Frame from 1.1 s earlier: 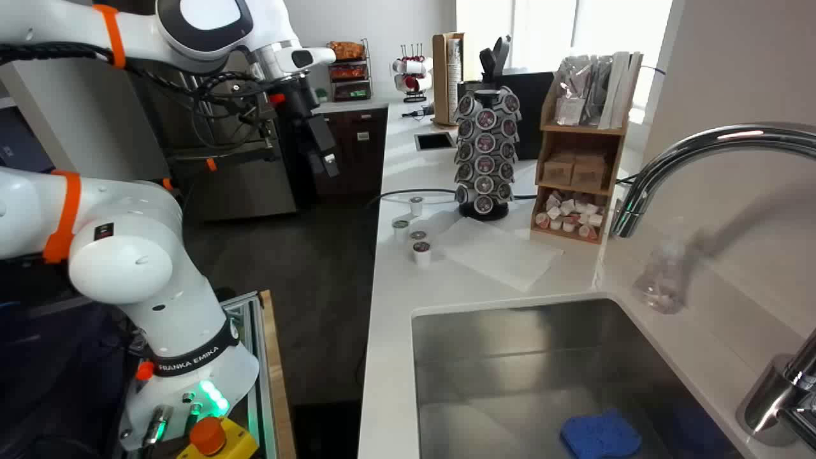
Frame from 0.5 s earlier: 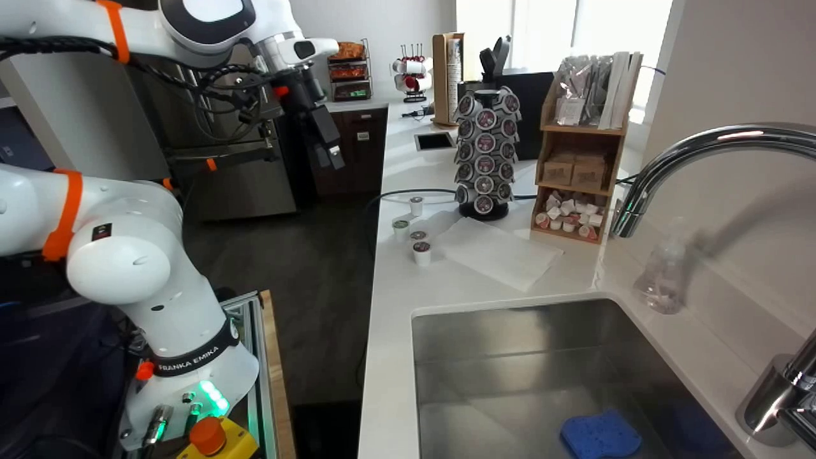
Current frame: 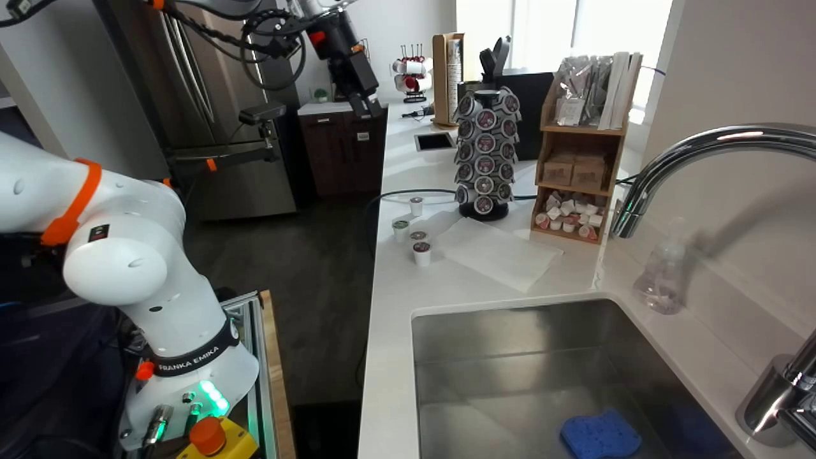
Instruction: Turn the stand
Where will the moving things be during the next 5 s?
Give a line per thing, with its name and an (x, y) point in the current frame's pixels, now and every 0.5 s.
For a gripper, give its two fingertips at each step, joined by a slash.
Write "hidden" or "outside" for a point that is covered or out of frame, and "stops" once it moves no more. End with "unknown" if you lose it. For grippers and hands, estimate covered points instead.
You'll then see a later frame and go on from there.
gripper: (380, 116)/(364, 116) (430, 74)/(410, 74) (448, 70)/(427, 69) (455, 64)/(432, 64) (475, 65)/(455, 65) (480, 75)/(474, 75) (485, 74)/(485, 74) (488, 78)/(488, 78) (486, 84)/(486, 84) stops

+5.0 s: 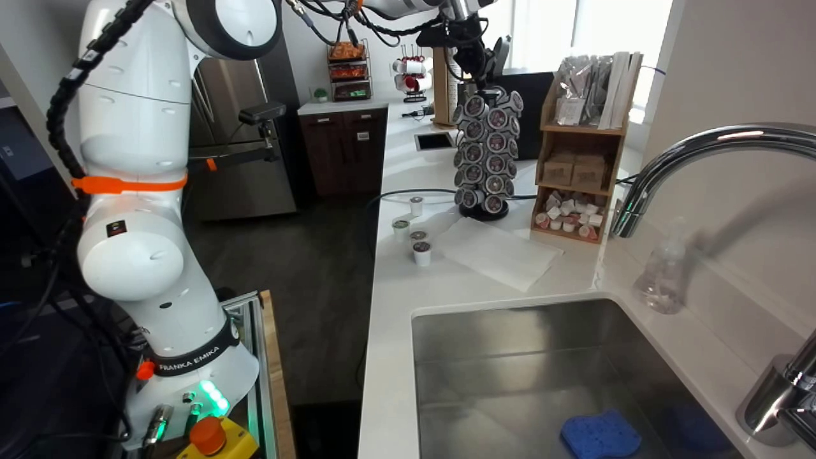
gripper: (483, 88)/(483, 88) (482, 89)/(481, 89) (481, 89)/(481, 89) (481, 90)/(481, 90) (485, 91)/(484, 91) (484, 91)/(484, 91) (481, 91)/(481, 91) (481, 91)/(481, 91) (484, 84)/(475, 82) (466, 63)/(447, 62) (443, 54)/(431, 60)

